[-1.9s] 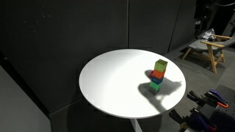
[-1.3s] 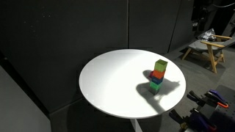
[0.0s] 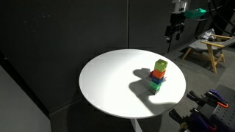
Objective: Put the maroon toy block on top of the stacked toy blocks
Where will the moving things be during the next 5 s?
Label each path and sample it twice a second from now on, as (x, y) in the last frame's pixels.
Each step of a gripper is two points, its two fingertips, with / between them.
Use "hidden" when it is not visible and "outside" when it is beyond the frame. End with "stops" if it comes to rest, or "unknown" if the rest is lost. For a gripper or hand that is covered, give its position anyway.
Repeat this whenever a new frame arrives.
gripper: (178, 40)/(169, 43) (176, 45)/(167, 48) (173, 50)/(165, 54) (172, 53)/(165, 56) (172, 53)/(164, 57) (169, 54)/(161, 58) (167, 57)/(160, 61) (168, 60)/(160, 64) (168, 62)/(160, 66) (165, 64)/(158, 67) (163, 65)/(156, 69)

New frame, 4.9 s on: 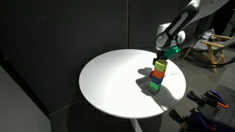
gripper: (163, 65)/(156, 69) (162, 66)/(155, 70) (161, 68)/(154, 71) (160, 69)/(154, 73) (160, 69)/(153, 73) (159, 69)/(152, 73) (159, 70)/(152, 74) (159, 70)/(152, 74) (158, 72)/(153, 74) (156, 72)/(153, 74) (157, 69)/(153, 71)

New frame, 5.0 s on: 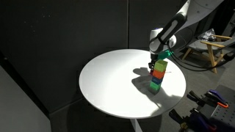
maroon toy block: (154, 73) (155, 68) (155, 63) (155, 59) (156, 55) (158, 51) (160, 48) (163, 48) (166, 49) (169, 50) (170, 51)
gripper: (157, 69)/(153, 71) (158, 65)/(154, 67) (158, 60)/(155, 63) (158, 56)/(154, 59) (158, 52)/(154, 54) (161, 47)/(156, 50) (164, 44)/(159, 46) (166, 43)/(162, 46) (169, 45)/(165, 48) (172, 46)/(168, 49) (173, 47)/(170, 50)

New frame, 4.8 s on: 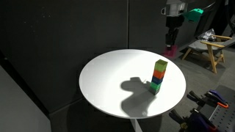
maroon toy block: (170, 51) (170, 52) (169, 53) (167, 54) (165, 55) (163, 56) (162, 57) stops
gripper: (173, 47)/(170, 50) (173, 47)/(170, 51) (171, 48)/(169, 51) (169, 49)/(167, 53) (167, 51)/(164, 55) (165, 52)/(162, 56) (164, 52)/(161, 56) stops

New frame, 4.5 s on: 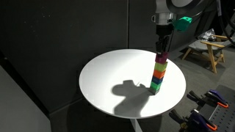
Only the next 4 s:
gripper: (164, 53)/(161, 57) (165, 52)/(160, 57) (165, 50)/(160, 56) (167, 49)/(160, 55) (172, 46)/(164, 52) (175, 41)/(166, 46) (180, 35)/(170, 39) (189, 33)/(179, 37) (197, 33)/(187, 38)

